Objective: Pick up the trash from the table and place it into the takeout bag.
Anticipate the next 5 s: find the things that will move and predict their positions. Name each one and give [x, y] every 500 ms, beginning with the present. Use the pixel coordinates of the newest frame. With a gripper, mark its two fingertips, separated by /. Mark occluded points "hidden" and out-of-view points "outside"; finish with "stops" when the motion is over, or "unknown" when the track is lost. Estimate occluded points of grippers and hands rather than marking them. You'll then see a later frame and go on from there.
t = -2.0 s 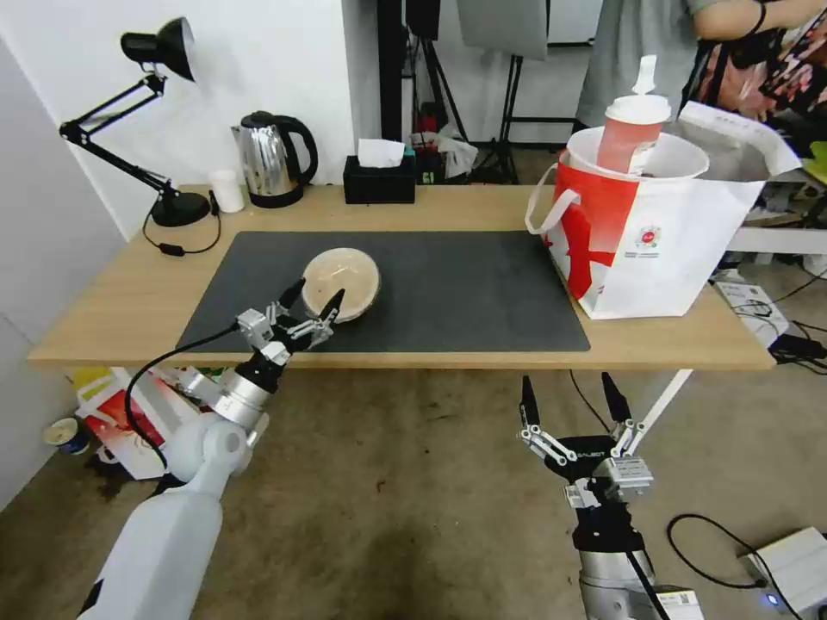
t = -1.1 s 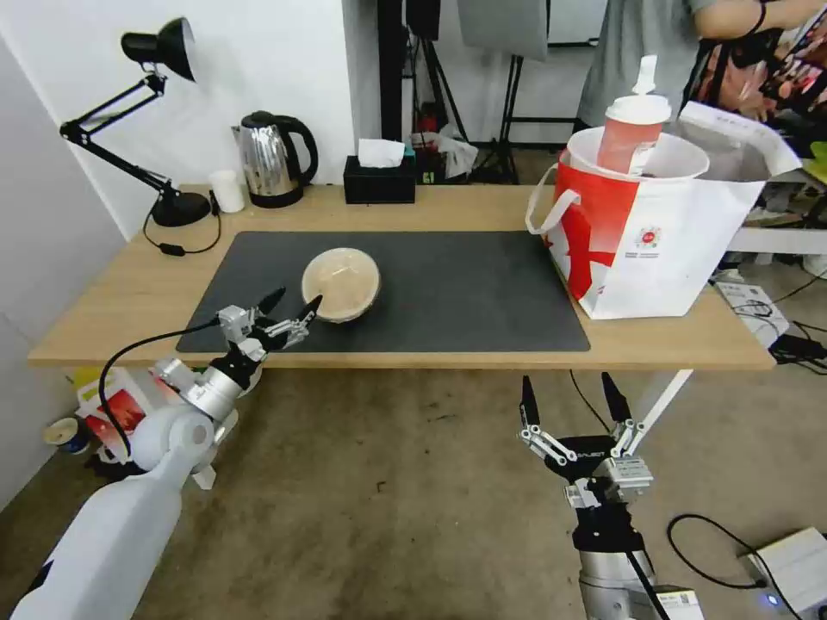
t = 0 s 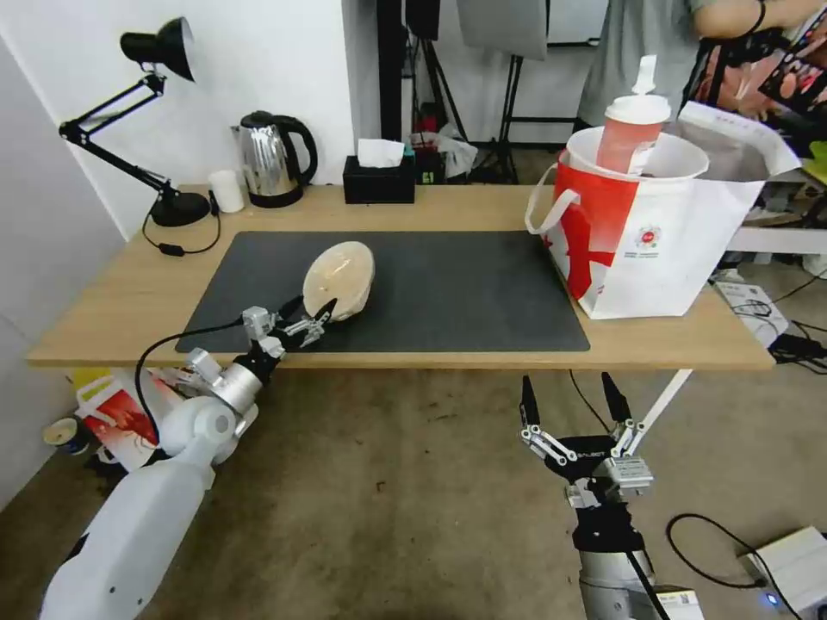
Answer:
beige plastic bowl: [339, 282] [349, 283] [349, 283] [349, 283] [349, 283] [349, 283] [360, 284] [363, 282] [350, 244] [371, 199] [429, 170]
robot's left gripper: [305, 297]/[336, 300] [257, 275]/[292, 280] [259, 293]/[292, 293] [254, 306]/[286, 301] [307, 311]/[336, 306] [311, 298]/[336, 295] [330, 295]/[341, 294] [330, 288]/[330, 288] [314, 247]/[314, 247] [323, 207]/[323, 207] [343, 186]/[343, 186]

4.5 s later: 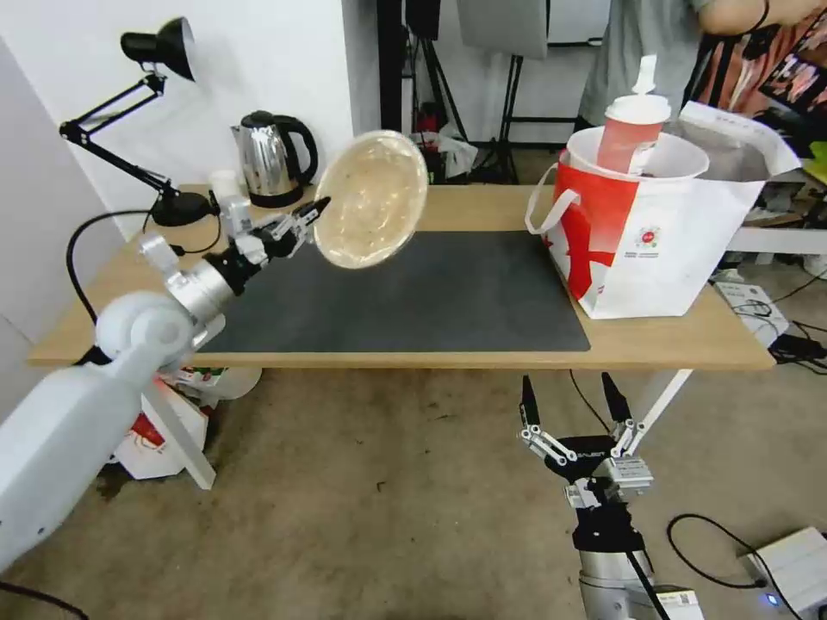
beige plastic bowl: [371, 199] [429, 170] [487, 142] [543, 120] [591, 127] [618, 138] [611, 143] [625, 113] [648, 97] [637, 122] [640, 134]
red cup with white lid: [631, 136] [631, 136] [631, 136] [631, 135] [631, 133] [628, 131] [622, 130] hidden [623, 147] [624, 151] hidden
robot's left gripper: [323, 207]/[323, 207] [343, 186]/[343, 186] [405, 138]/[406, 138] [502, 106]/[502, 106] [551, 105]/[551, 105] [582, 120]/[582, 120] [568, 130]/[568, 130] [592, 92]/[592, 92] [622, 63]/[622, 63] [592, 111]/[592, 111] [598, 93]/[613, 110]

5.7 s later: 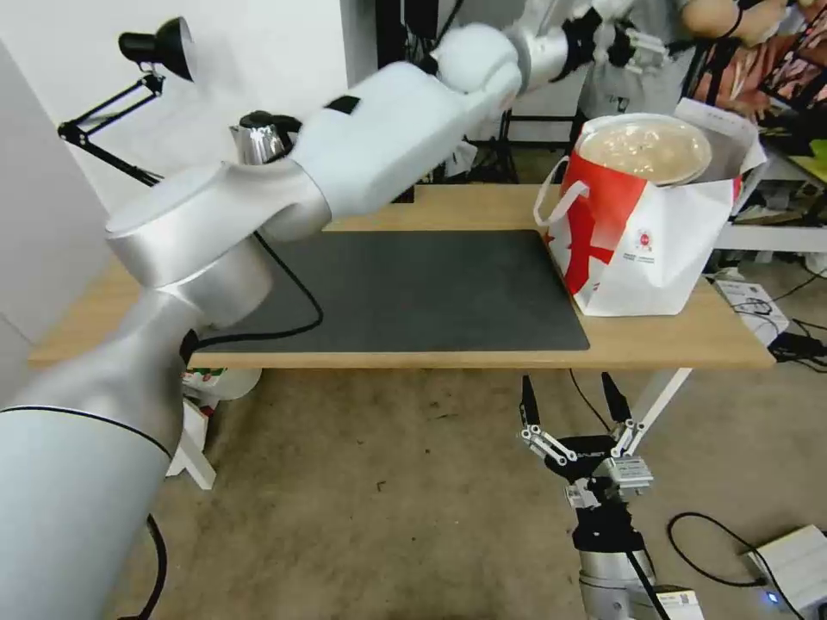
robot's left gripper: outside/[691, 32] outside outside outside outside/[335, 12] [248, 26]/[306, 45] [208, 104]/[266, 118] [163, 172]/[222, 174] [150, 237]/[210, 230] [170, 293]/[232, 287] [197, 328]/[259, 327]

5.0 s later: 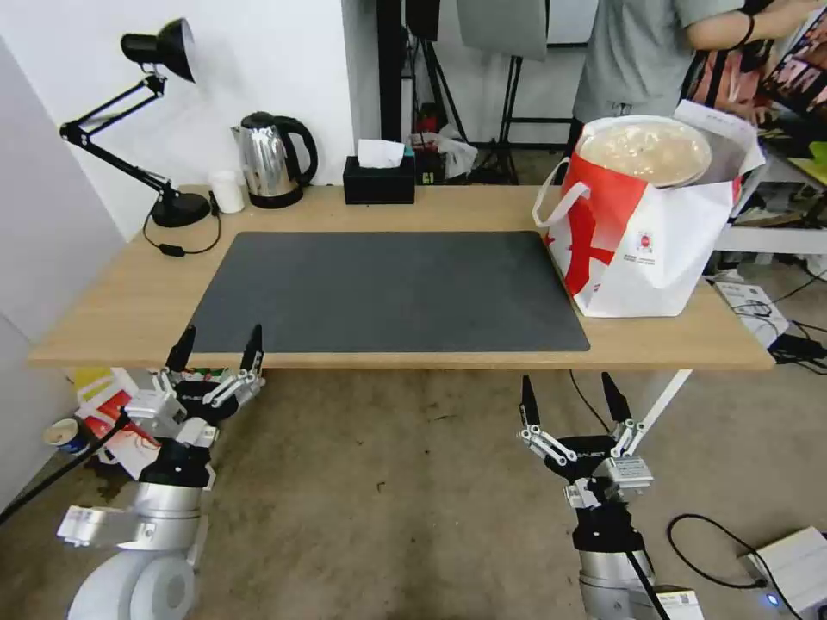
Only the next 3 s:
robot's left gripper: [197, 328]/[259, 327] [193, 343]/[257, 344] [207, 349]/[271, 353] [220, 367]/[283, 371] [219, 373]/[282, 375] [217, 378]/[281, 380] [219, 379]/[281, 381]

